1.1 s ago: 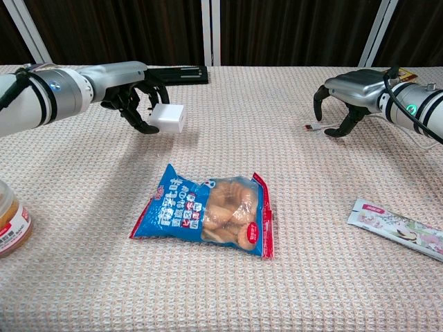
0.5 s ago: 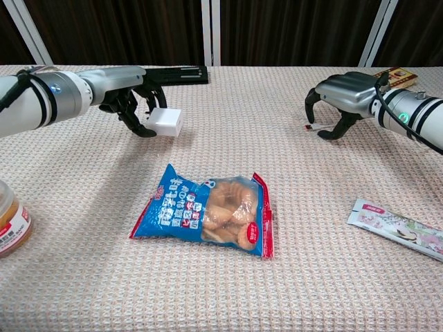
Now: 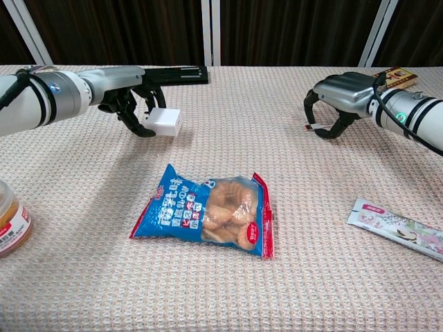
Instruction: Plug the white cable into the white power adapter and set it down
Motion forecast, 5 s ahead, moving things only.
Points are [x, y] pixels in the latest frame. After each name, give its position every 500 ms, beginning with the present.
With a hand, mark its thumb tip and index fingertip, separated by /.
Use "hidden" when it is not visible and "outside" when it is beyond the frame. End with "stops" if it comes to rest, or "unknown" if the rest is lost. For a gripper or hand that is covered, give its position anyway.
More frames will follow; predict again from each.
white power adapter: [164, 122] [162, 114] [162, 98] [174, 91] [190, 87] [196, 84] [198, 84] [199, 87] stops
white USB cable: [377, 121] [379, 116] [380, 110] [372, 117] [351, 135] [337, 141] [334, 141] [333, 142] [332, 143] [332, 145] [330, 146]
left robot hand: [152, 134]/[163, 108] [150, 126]/[161, 100] [151, 111]/[160, 84] [164, 104]/[171, 77] [180, 101]/[186, 74] [185, 97]/[192, 70] [188, 98]/[195, 71] [188, 100]/[195, 73] [189, 103]/[195, 74] stops
right robot hand: [316, 131]/[313, 124] [314, 120]/[311, 113] [309, 103]/[306, 95] [290, 92]/[286, 84] [251, 87]/[248, 79] [232, 90]/[230, 81] [227, 90]/[226, 81] [225, 92]/[224, 83] [221, 93]/[221, 84] [222, 98]/[221, 85] [235, 107]/[221, 69]

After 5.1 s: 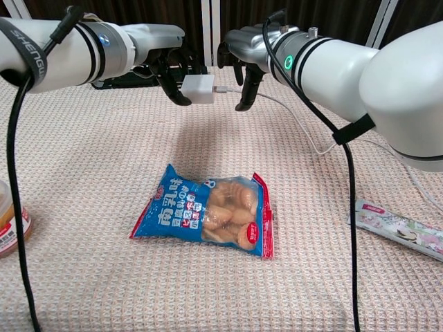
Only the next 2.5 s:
white power adapter: [198, 89] [201, 90] [203, 93] [200, 95] [194, 100] [181, 119]
left robot hand: [189, 103]/[196, 75] [192, 104]/[200, 76] [192, 107]/[201, 78] [191, 109]/[200, 81] [185, 112]/[195, 83] [171, 121]/[189, 86]
right robot hand: [237, 109]/[221, 66] [235, 100]/[233, 88] [231, 100]/[232, 90] [234, 104]/[229, 76] [258, 111]/[238, 38] [330, 101]/[317, 28]

